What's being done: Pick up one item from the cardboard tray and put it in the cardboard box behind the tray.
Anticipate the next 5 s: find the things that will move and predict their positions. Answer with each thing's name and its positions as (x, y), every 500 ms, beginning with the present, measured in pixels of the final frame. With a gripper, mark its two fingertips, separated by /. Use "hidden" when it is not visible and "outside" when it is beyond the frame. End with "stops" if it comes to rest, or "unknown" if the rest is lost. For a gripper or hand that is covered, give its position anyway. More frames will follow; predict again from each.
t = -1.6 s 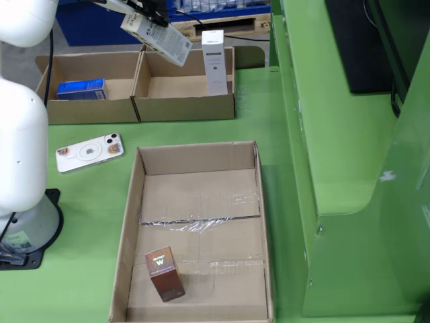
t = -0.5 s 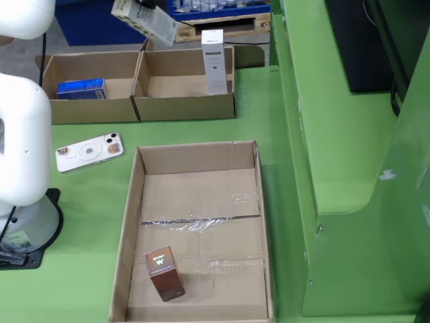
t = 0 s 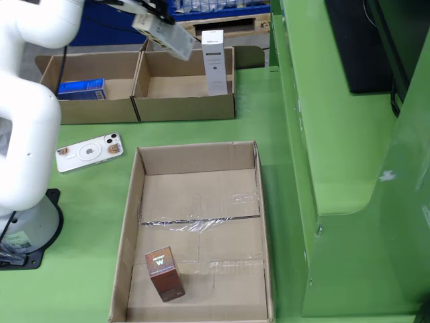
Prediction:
cream printed carton: (163, 36) (174, 55) (181, 73) (175, 86) (171, 91) (171, 91) (173, 90) stops
robot's right gripper: (149, 19)/(167, 22) (167, 35)/(185, 40) (172, 54)/(188, 59) (165, 74)/(181, 80) (159, 83)/(176, 90) (159, 83)/(176, 90) (152, 78)/(181, 91) (146, 75)/(185, 93) stops

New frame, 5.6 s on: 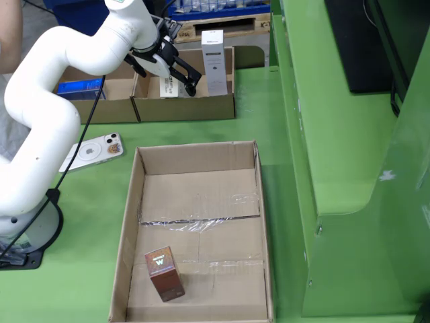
robot's right gripper: (145, 74)/(186, 93) (143, 76)/(184, 95) (131, 67)/(173, 87) (125, 57)/(167, 76) (135, 65)/(173, 94) (150, 65)/(189, 102) (165, 77)/(201, 122) (165, 104)/(195, 160) (147, 123)/(172, 187) (135, 165)/(141, 239) (126, 190)/(120, 266)

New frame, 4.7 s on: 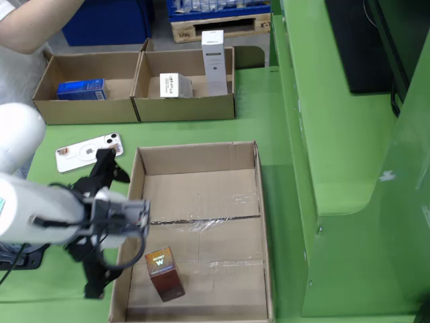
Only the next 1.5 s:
robot's right gripper: (129, 182)/(127, 257) (126, 190)/(120, 266) stops

